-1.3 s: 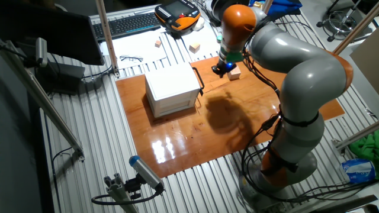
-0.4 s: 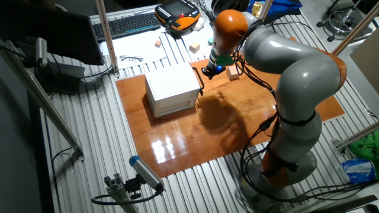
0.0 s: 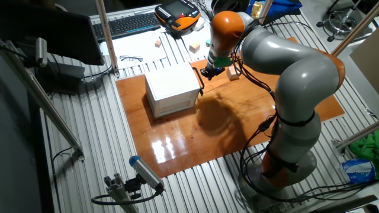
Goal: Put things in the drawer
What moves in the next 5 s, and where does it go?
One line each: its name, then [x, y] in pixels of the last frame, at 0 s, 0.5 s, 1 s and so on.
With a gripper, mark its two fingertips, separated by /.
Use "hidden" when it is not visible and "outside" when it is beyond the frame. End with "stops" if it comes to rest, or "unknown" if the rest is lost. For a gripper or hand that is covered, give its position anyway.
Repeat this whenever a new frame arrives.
gripper: [209, 78]/[209, 78] [209, 78]/[209, 78] [209, 78]/[209, 78] [208, 79]/[208, 79] [205, 79]/[205, 79] [202, 77]/[202, 77] [201, 75]/[201, 75] stops

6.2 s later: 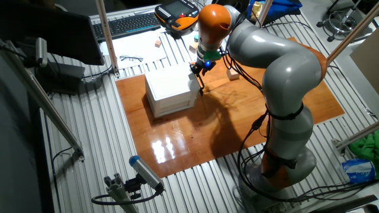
white drawer with black handle: [177, 86] [177, 86] [177, 86] [177, 86] [178, 86] [179, 85] [180, 85] [182, 85] [183, 85] stops
gripper: [197, 75]/[203, 74] [199, 76]/[201, 76] [199, 77]/[201, 76] [200, 77]/[201, 77] [200, 77]/[201, 77] [202, 76]/[203, 76] [203, 76]/[204, 76] [204, 76]/[205, 76] [206, 75]/[207, 75] stops

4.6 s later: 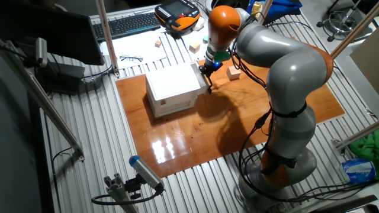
white drawer with black handle: [185, 84] [186, 84] [187, 84] [187, 84] [188, 84] [189, 84] [189, 84] [191, 84] stops

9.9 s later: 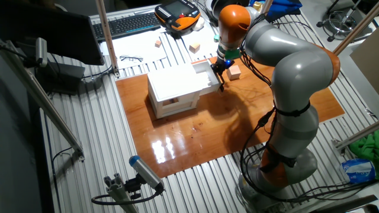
gripper: [219, 73]/[220, 73] [221, 73]/[222, 73] [222, 73]/[223, 72] [224, 73]/[225, 72] [224, 73]/[225, 73] [224, 73]/[225, 73] [224, 73]/[226, 72] [224, 72]/[229, 71] [227, 71]/[231, 70] [228, 72]/[235, 70] [228, 72]/[241, 70]

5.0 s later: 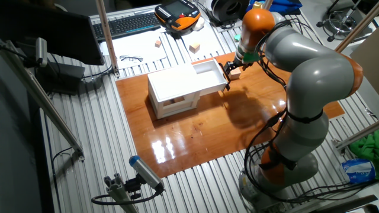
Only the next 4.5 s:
gripper: [228, 73]/[242, 70] [228, 73]/[243, 70] [230, 74]/[241, 71] [233, 73]/[238, 72] stops

